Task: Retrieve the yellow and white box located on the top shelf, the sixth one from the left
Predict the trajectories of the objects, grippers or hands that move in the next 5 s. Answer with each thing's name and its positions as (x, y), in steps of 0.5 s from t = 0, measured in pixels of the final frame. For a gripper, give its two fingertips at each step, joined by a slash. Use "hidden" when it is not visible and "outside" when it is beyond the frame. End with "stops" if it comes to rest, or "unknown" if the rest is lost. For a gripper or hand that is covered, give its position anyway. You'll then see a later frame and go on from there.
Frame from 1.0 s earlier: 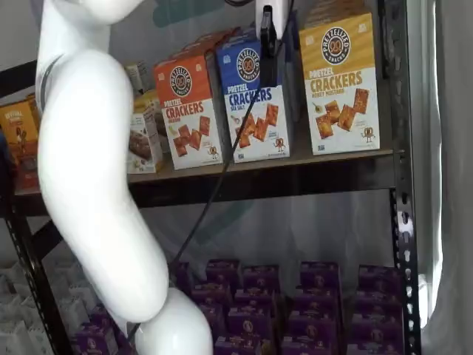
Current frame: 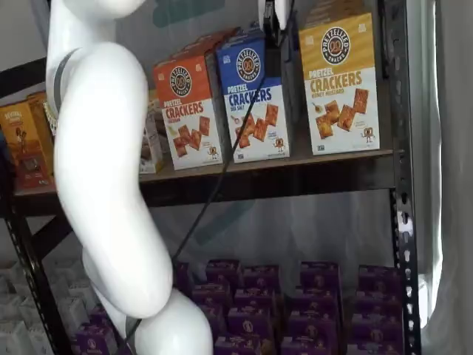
gripper: (273, 73)/(281, 58) (275, 50)/(282, 34) (282, 38)/(289, 19) (295, 32)/(300, 12) (300, 31)/(305, 11) (301, 29)/(306, 10) (304, 30)/(308, 10) (308, 34)/(312, 13) (310, 39)/(314, 18) (313, 44)/(316, 24) (316, 50)/(319, 31)

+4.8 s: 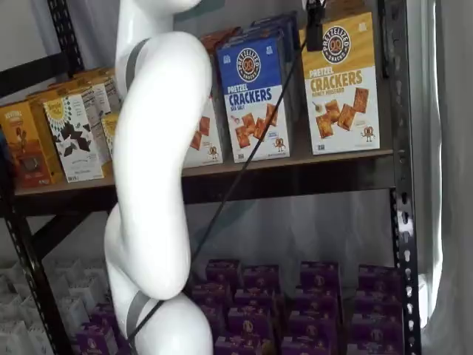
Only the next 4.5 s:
yellow and white cracker box: (341, 84) (341, 84) (341, 84) (341, 85) (341, 85) (341, 86) (334, 86) (327, 86) (318, 95) (309, 106)
gripper: (315, 48)/(318, 28) (318, 52)/(320, 34) (318, 52)/(320, 36) (316, 50)/(319, 37) (315, 49)/(318, 38) (315, 49)/(317, 38) (312, 46)/(315, 37) (302, 45)/(305, 34) (290, 52)/(295, 40) (276, 70)/(281, 58)

